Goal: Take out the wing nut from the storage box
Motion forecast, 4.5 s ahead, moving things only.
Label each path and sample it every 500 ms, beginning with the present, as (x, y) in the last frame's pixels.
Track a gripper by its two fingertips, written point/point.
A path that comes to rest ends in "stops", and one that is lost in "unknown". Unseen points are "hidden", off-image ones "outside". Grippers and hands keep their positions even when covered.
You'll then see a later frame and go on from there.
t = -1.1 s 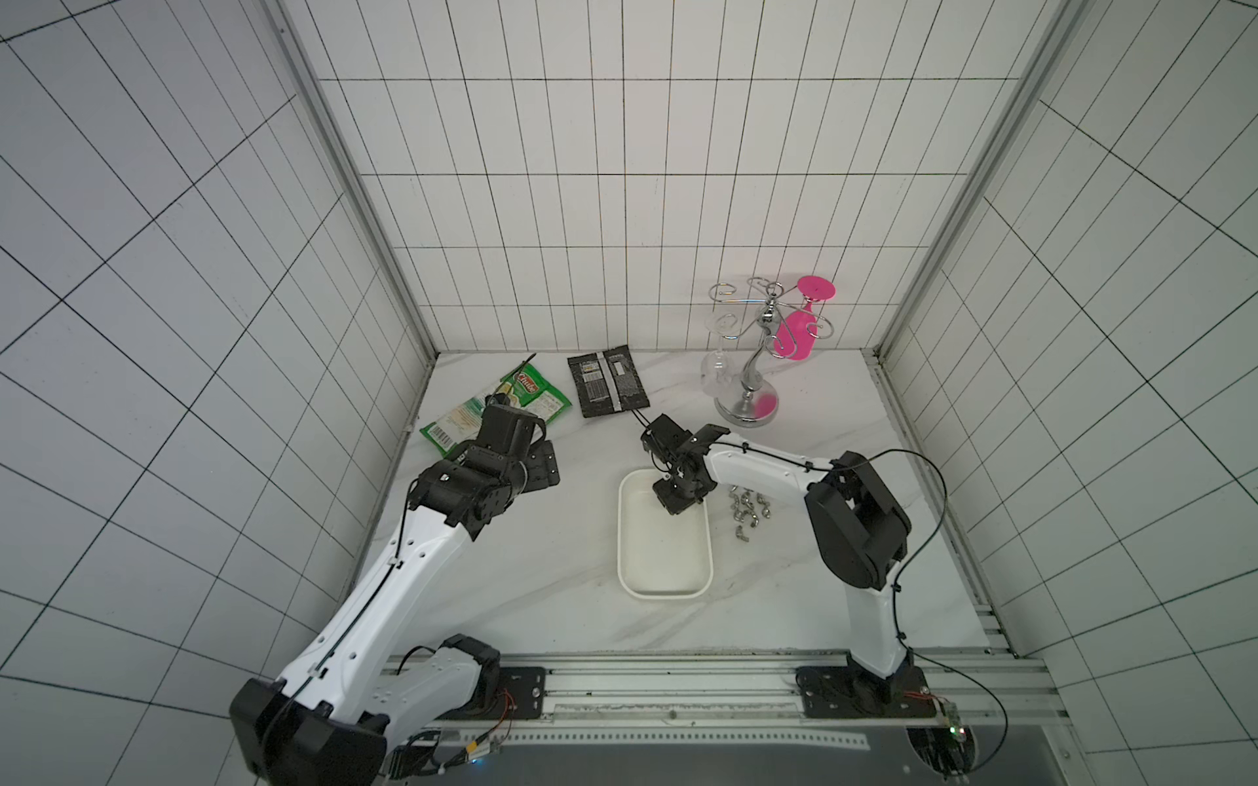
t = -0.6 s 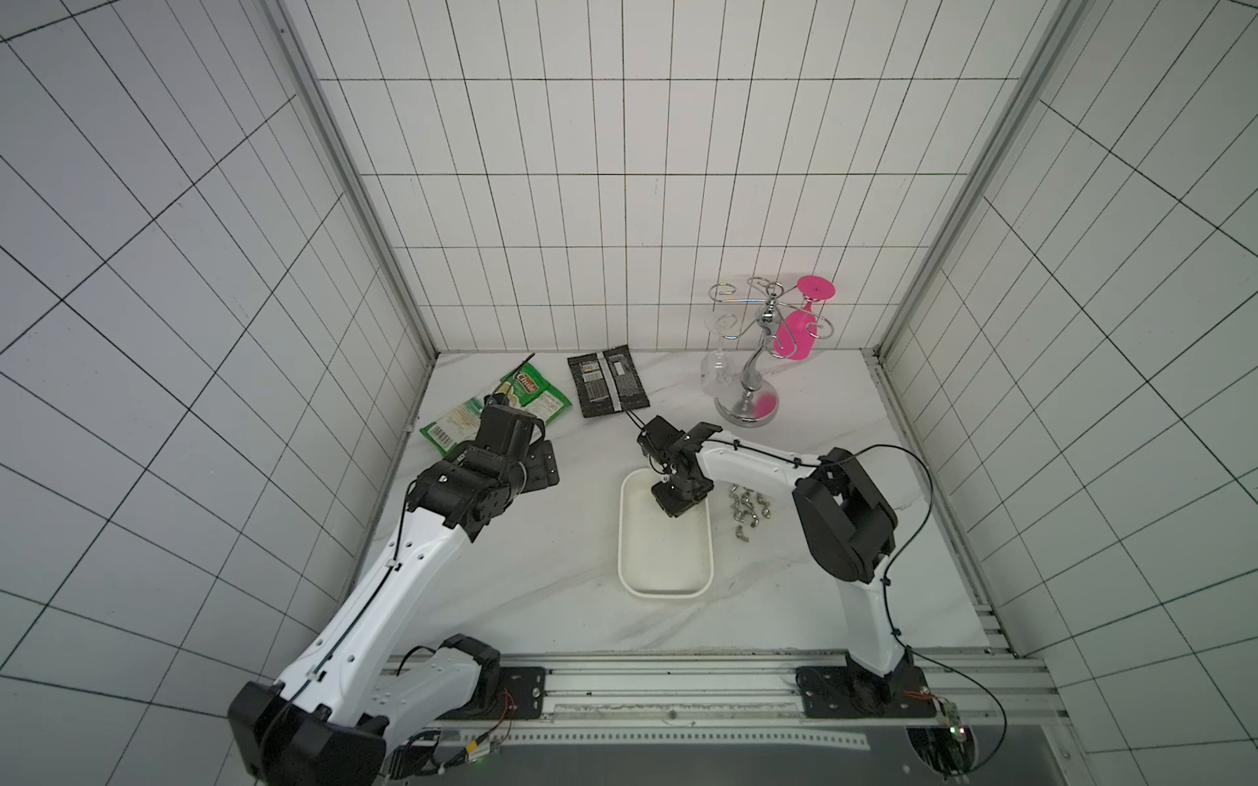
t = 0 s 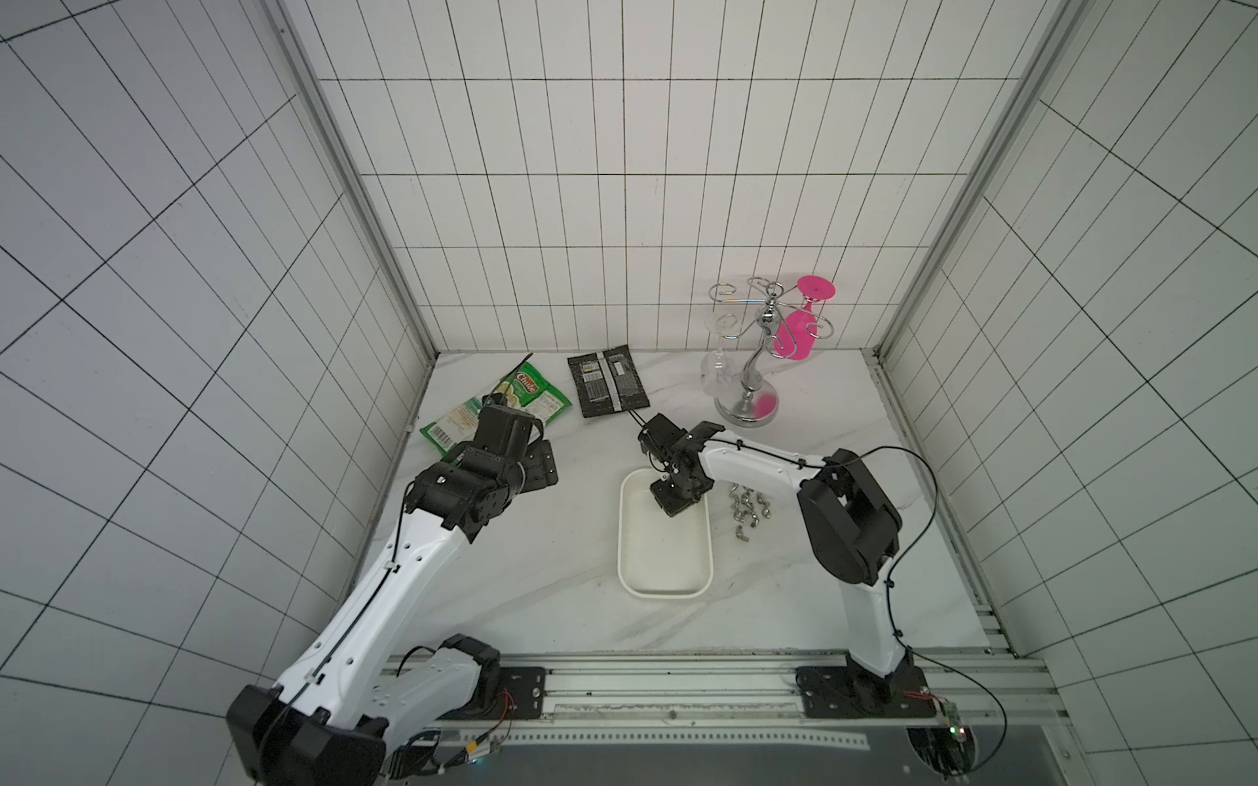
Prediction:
robot's left gripper: (502, 467)/(547, 457) (502, 467)/(547, 457) (503, 467)/(548, 457) (503, 465)/(548, 455) (503, 465)/(548, 455) (502, 466)/(547, 455) (499, 452)/(551, 441) (456, 469)/(503, 453) (468, 455)/(513, 443) (476, 450)/(520, 441)
robot's right gripper: (674, 504)/(677, 502) (693, 477)/(695, 476) (750, 520)/(752, 520) (750, 530)/(752, 529) (752, 533)/(755, 533) (747, 533)/(758, 532) (770, 464)/(821, 467) (856, 468)/(906, 488) (839, 462)/(887, 478) (841, 455)/(889, 470)

